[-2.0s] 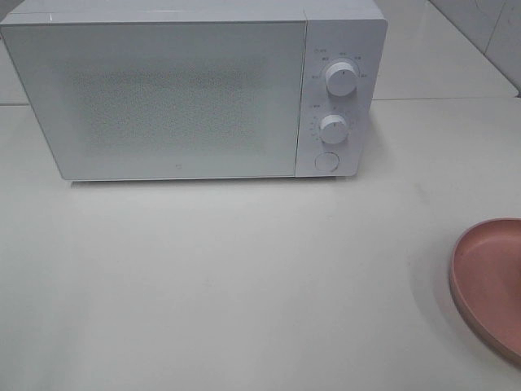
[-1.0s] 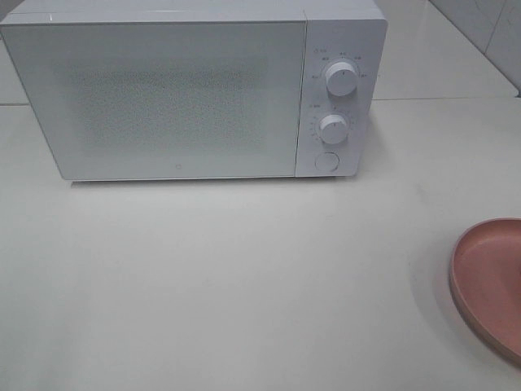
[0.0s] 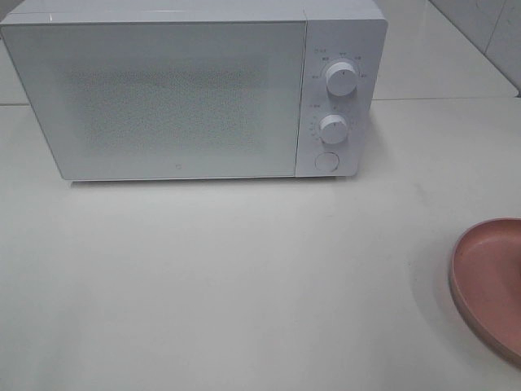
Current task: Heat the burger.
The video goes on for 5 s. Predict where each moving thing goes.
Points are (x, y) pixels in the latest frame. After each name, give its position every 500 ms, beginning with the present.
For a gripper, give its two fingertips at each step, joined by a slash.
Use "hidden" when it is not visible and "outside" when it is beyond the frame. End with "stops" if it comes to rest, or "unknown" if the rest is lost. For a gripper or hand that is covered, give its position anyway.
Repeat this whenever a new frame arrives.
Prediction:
black robot gripper: outside outside outside (474, 104)/(481, 102) (437, 124)/(444, 122) (391, 140)/(399, 138) (357, 143)/(364, 142) (341, 147)/(347, 147) (355, 152)/(357, 156) (352, 175)/(354, 181) (341, 175)/(343, 181)

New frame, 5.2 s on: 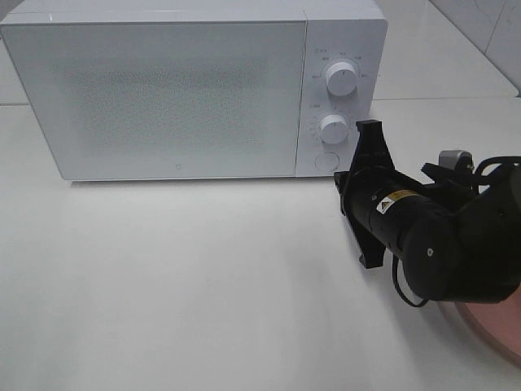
white microwave door: (165, 101) (165, 101) (165, 101) (165, 101) (163, 106) (148, 132) (105, 170) (72, 189) (65, 192) stops
black robot gripper: (337, 175)/(339, 181) (332, 166)/(332, 172) (323, 163)/(323, 169) (320, 159)/(321, 164) (320, 158)/(321, 164) (321, 157)/(322, 163) (322, 157)/(322, 163) (324, 165)/(324, 171) (322, 196)/(321, 202) (336, 232)/(340, 236) (382, 269)/(393, 268)

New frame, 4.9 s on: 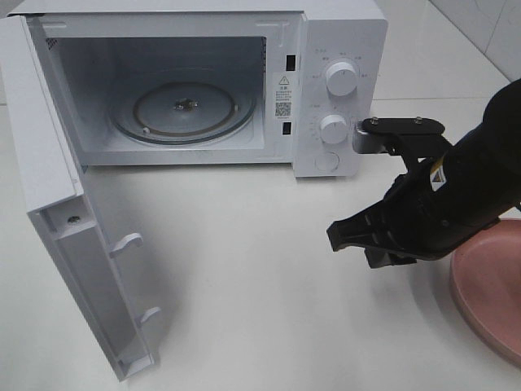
black robot gripper: (372, 264)/(379, 264) (420, 291)/(449, 287) (444, 285)/(485, 278) (469, 279)/(519, 270) (451, 290)/(510, 280) (433, 301)/(500, 290) (428, 305)/(488, 294) (441, 298)/(474, 291) (453, 295)/(465, 290) (462, 293)/(473, 288) (473, 305)/(482, 297)

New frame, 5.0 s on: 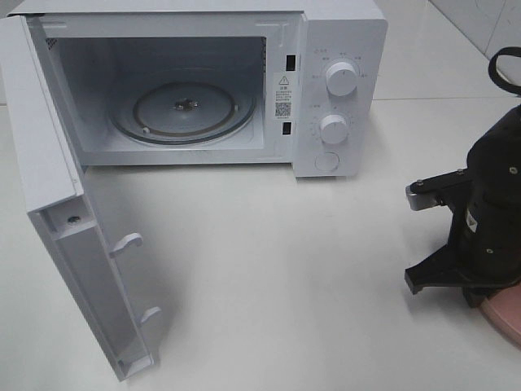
pink plate: (519, 285) (519, 282) (519, 276) (519, 260) (519, 249) (519, 240) (519, 236) (519, 232) (519, 233) (500, 224) (460, 215)
burger: hidden hidden (519, 248) hidden hidden hidden hidden (519, 187) (519, 187) (499, 177) (458, 167)
black robot gripper: (473, 305)/(482, 297) (466, 311)/(475, 302) (461, 311)/(471, 302) (470, 303)/(479, 293) (484, 300)/(492, 290) (498, 300)/(505, 289) (498, 293)/(504, 283) (498, 287)/(503, 277) (513, 288)/(517, 277) (497, 279)/(501, 268) (471, 268)/(475, 257)

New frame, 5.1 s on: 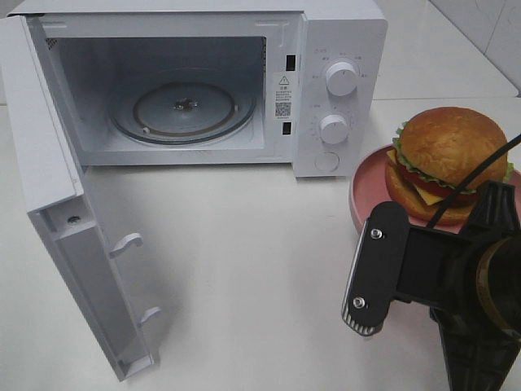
pink plate: (452, 213) (405, 207) (367, 203) (330, 200) (319, 209) (307, 216) (293, 210) (278, 204) (257, 185) (234, 163) (212, 154)
burger: (450, 165) (390, 159) (344, 155) (302, 150) (286, 165) (271, 177) (257, 172) (243, 167) (225, 149) (207, 128) (188, 121)
black robot gripper: (466, 266)/(470, 255) (439, 256)/(443, 246) (414, 249)/(418, 239) (391, 238)/(395, 229) (388, 245)/(392, 235) (383, 249)/(387, 239) (369, 242)/(373, 232) (355, 234)/(359, 225) (327, 212)/(330, 203) (295, 187)/(298, 178) (264, 173)/(267, 165)

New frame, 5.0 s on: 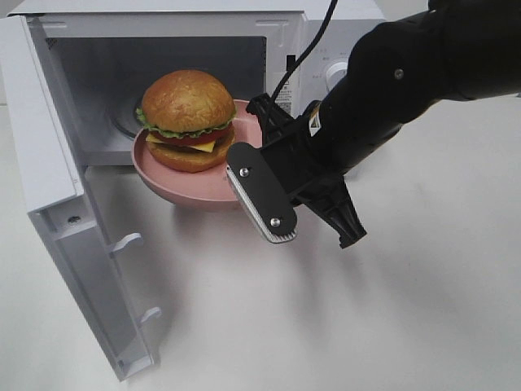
pink plate: (212, 154) (199, 143) (187, 133) (179, 121) (172, 109) (166, 101) (168, 106) stops
burger: (188, 121) (179, 110) (170, 99) (164, 88) (161, 77) (156, 70) (157, 74) stops
black robot gripper: (264, 173)/(267, 165) (246, 162)/(249, 153) (229, 150)/(232, 142) (217, 140)/(219, 131) (207, 129)/(209, 121) (197, 122)/(198, 113) (196, 130)/(196, 117) (199, 135)/(197, 111) (202, 140)/(199, 105) (206, 148)/(202, 98) (208, 154)/(205, 93)

